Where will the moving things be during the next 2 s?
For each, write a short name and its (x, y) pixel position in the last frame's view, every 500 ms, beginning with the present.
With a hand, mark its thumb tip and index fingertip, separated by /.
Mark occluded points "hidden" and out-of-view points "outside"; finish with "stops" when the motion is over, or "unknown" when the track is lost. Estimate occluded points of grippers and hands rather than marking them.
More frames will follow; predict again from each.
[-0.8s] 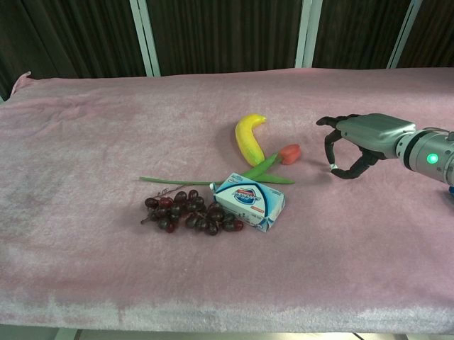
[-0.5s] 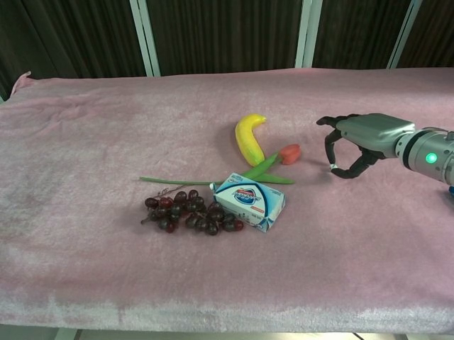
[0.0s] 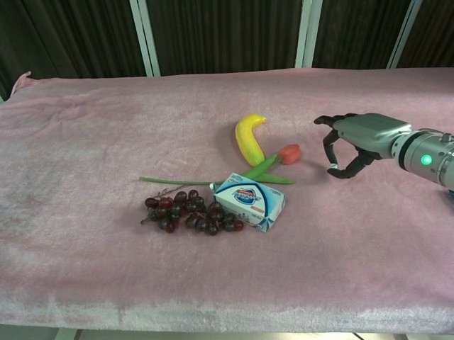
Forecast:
small white die: (333, 166) (343, 106) (368, 142) (388, 172) (387, 172)
robot hand: (328, 171)/(335, 164) (336, 110)/(343, 104) (387, 120)/(385, 78) (428, 127)/(419, 57) outside

